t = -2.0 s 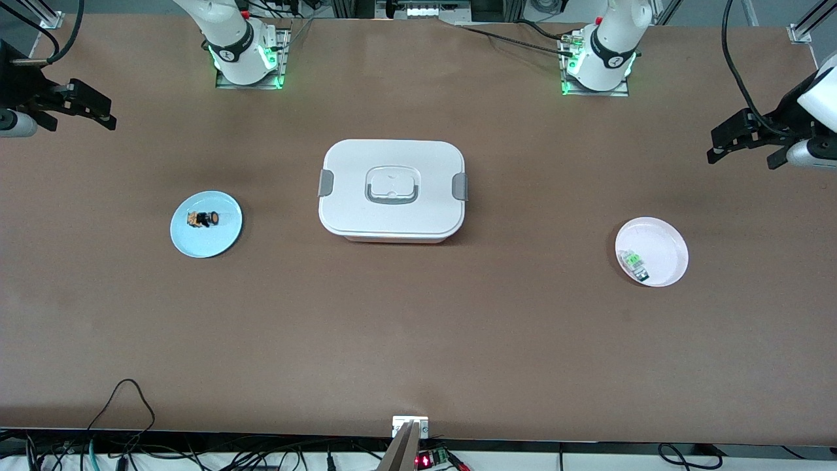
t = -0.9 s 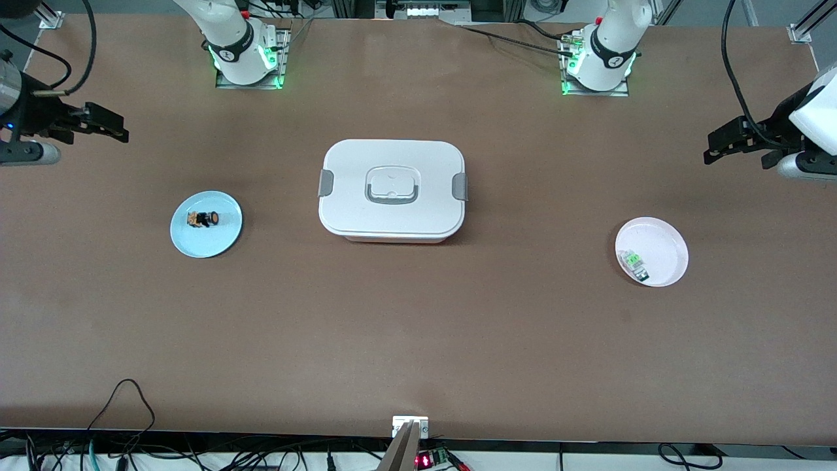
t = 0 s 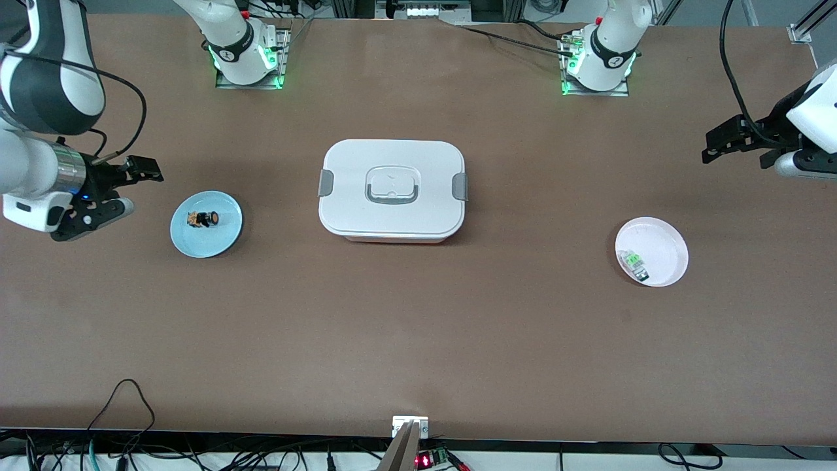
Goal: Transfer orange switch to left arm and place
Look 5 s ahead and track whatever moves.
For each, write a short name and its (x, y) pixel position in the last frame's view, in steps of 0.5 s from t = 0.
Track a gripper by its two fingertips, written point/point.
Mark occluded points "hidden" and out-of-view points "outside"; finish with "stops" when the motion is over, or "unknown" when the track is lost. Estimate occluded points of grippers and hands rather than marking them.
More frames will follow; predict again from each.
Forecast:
orange and black switch: (203, 218) (203, 218) (203, 218) (203, 218) (203, 218) (203, 218) (203, 218) (203, 218) (202, 224) (195, 229) (174, 235)
robot's left gripper: (705, 158)/(758, 163) (719, 136)/(774, 140) (724, 132)/(780, 135) (713, 135)/(768, 141) stops
robot's right gripper: (119, 196)/(158, 178) (142, 222)/(169, 190) (160, 235)/(179, 200) (170, 237)/(185, 203) (179, 235)/(193, 203) (188, 237)/(202, 207) (188, 238)/(202, 209) (186, 237)/(199, 210) (191, 231)/(197, 218) (182, 238)/(189, 225) (157, 245)/(164, 230)

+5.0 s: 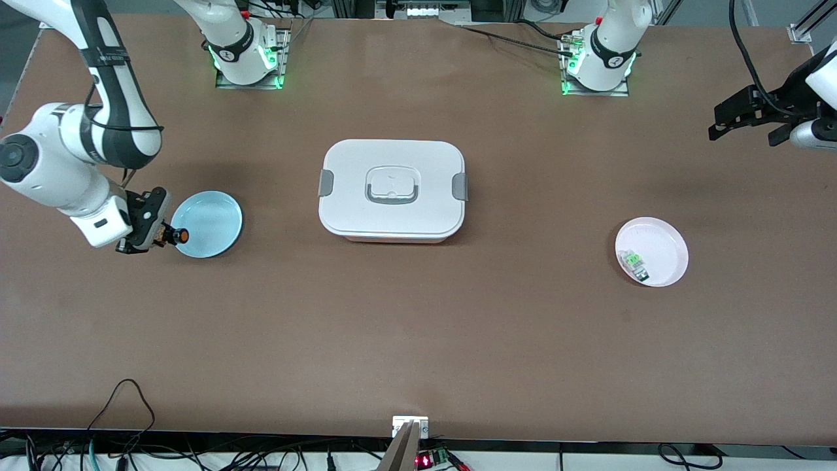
orange and black switch: (173, 235) (188, 229) (224, 219) (292, 199) (363, 175) (429, 154) (482, 145) (514, 149) stops
robot's left gripper: (711, 135)/(766, 141) (700, 146)/(751, 152) (684, 157)/(733, 162) (637, 152)/(672, 161) (598, 146)/(620, 156) (575, 153)/(583, 165) (547, 143)/(554, 161) (521, 146)/(532, 163) (524, 152)/(534, 167) (522, 154)/(531, 166) (515, 153)/(524, 164)
robot's right gripper: (159, 244)/(166, 230) (159, 242)/(168, 227) (210, 222)/(221, 207) (279, 200)/(291, 185) (347, 176)/(361, 163) (416, 150)/(430, 136) (464, 150)/(479, 137) (498, 153)/(513, 142) stops

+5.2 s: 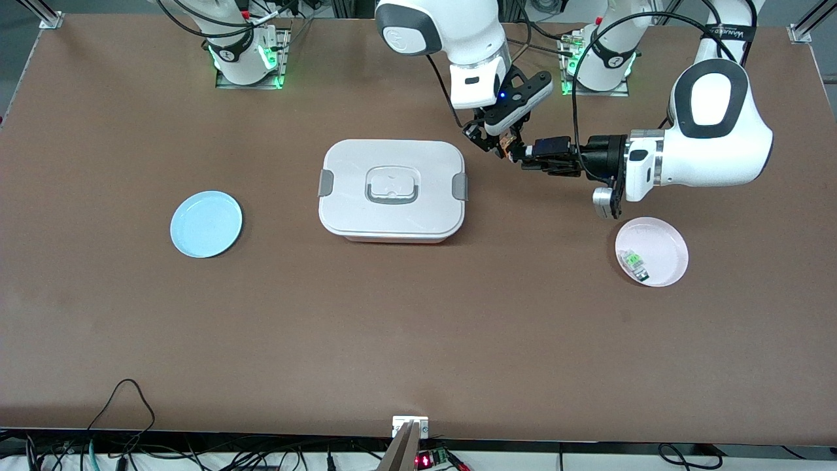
orange and black switch: (515, 149) (515, 149) (515, 148) (516, 145) (520, 139) (540, 137) (577, 147) (614, 162) (648, 180) (662, 195) (669, 215)
robot's left gripper: (514, 153)/(522, 164) (509, 151)/(516, 159) (508, 149)/(515, 157) (510, 149)/(515, 155) (513, 145)/(519, 152) (532, 137)/(536, 145) (570, 151)/(577, 157) (610, 168)/(621, 173) (634, 185)/(646, 190) (654, 199)/(666, 200) (663, 225)/(676, 225)
robot's right gripper: (501, 154)/(517, 143) (502, 154)/(517, 142) (502, 153)/(517, 141) (503, 151)/(518, 139) (507, 148)/(522, 136) (500, 150)/(534, 123) (493, 149)/(529, 121) (443, 184)/(484, 162) (370, 209)/(415, 193) (287, 202)/(336, 193) (207, 203)/(257, 199)

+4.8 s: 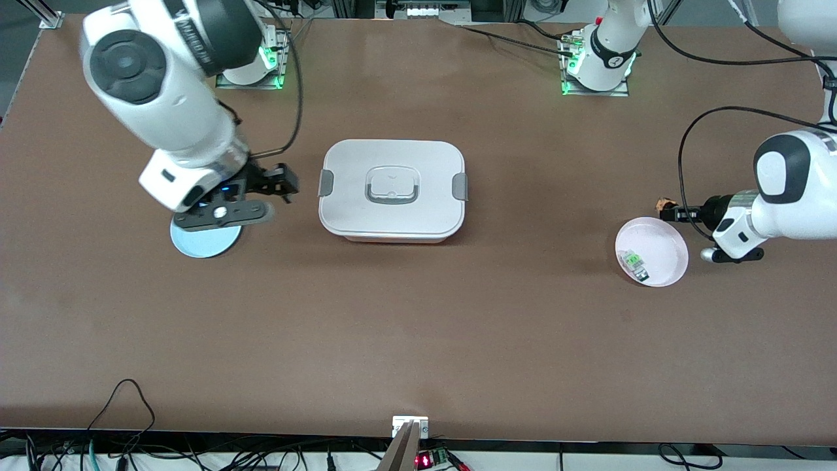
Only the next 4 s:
orange and black switch: (670, 209) (667, 225) (665, 239) (663, 243) stops
robot's left gripper: (660, 214)/(673, 214) (662, 243)/(674, 242) (656, 242)/(668, 240) (653, 241)/(665, 240) (649, 243)/(675, 239) (670, 248)/(700, 243) (710, 209)/(750, 208) (698, 162)/(745, 162) (698, 162)/(745, 160)
robot's right gripper: (236, 205)/(286, 198) (148, 187)/(198, 185) (105, 155)/(155, 155) (98, 141)/(149, 142) (86, 138)/(137, 140) (82, 134)/(134, 136) (78, 132)/(130, 135) (73, 130)/(126, 132) (69, 129)/(123, 131)

